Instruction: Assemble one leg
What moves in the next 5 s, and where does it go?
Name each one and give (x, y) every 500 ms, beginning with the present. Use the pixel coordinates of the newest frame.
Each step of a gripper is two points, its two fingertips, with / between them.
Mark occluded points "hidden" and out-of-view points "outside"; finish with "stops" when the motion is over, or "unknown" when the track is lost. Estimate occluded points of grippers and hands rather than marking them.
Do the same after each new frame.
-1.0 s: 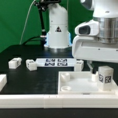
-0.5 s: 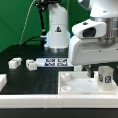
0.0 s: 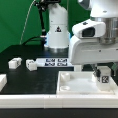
robot gripper: (98, 77)/(112, 75) (97, 76)/(111, 77) (98, 75)/(108, 79) (98, 74)/(108, 81) (96, 74)/(115, 80) (93, 76)/(117, 78) (93, 78)/(117, 77) (96, 78)/(116, 76) (98, 77)/(112, 78) (98, 76)/(109, 79) (98, 74)/(109, 81)

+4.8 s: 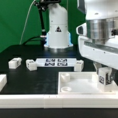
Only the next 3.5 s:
white table leg with markers: (105, 80) (105, 80) (105, 80) (105, 80) (106, 80) (106, 80) (102, 80) (96, 80)
white square tabletop: (86, 84) (86, 84) (86, 84) (86, 84) (86, 84) (86, 84) (83, 84) (77, 83)
robot gripper: (99, 75)/(107, 80) (97, 74)/(112, 82) (95, 76)/(115, 80) (94, 77)/(117, 78) (96, 78)/(116, 77) (99, 78)/(113, 78) (95, 77)/(109, 79) (89, 76)/(101, 80)

